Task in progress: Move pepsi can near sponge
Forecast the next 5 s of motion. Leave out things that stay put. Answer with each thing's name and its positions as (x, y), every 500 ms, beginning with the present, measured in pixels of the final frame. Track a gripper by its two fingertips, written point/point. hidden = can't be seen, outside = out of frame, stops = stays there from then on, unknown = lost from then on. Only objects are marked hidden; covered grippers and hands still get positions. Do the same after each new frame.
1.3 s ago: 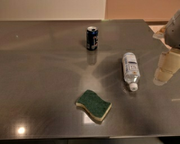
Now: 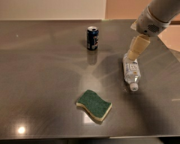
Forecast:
blue pepsi can: (92, 39) (92, 39) (92, 39) (92, 39) (92, 39) (92, 39) (92, 38) (93, 38) (95, 38) (98, 41) (100, 50)
robot gripper: (129, 60)/(132, 27) (116, 55)/(122, 27) (106, 51)/(115, 27) (99, 47)/(110, 25) (95, 44)/(106, 22) (91, 42)/(102, 22) (89, 40)/(97, 26) (89, 38)/(93, 30) (92, 38)/(96, 30) (96, 42)/(99, 31) (99, 51)/(101, 38)

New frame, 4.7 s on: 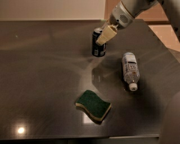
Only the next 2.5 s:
blue pepsi can: (99, 42) (100, 54) (98, 67) (98, 74) (97, 77) (97, 78)
robot gripper: (98, 43)/(100, 32) (99, 56)/(101, 41) (99, 69)/(98, 53) (98, 77)/(97, 59) (98, 80)/(97, 62) (98, 82)/(97, 63)

